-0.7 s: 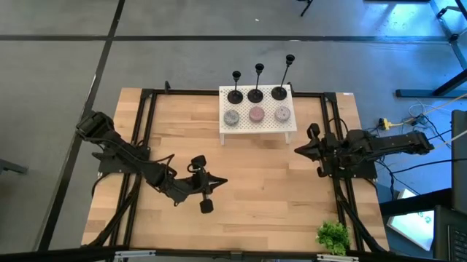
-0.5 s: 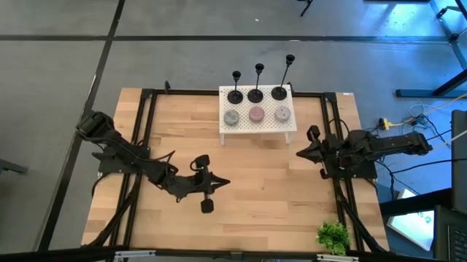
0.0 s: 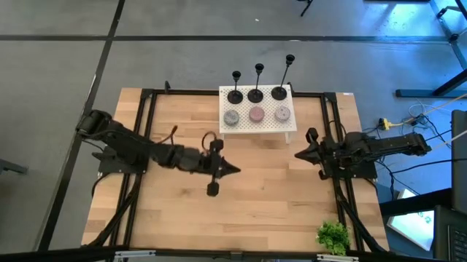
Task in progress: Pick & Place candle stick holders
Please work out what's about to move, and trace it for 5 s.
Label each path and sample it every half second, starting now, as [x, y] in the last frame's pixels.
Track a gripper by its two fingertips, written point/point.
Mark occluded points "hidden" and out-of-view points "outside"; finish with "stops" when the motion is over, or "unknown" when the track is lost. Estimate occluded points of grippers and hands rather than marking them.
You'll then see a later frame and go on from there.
robot's left gripper: [240, 171]/[240, 171] [235, 151]/[235, 151] [204, 151]/[204, 151] [198, 151]/[198, 151] [193, 149]/[193, 149] [188, 148]/[188, 148] stops

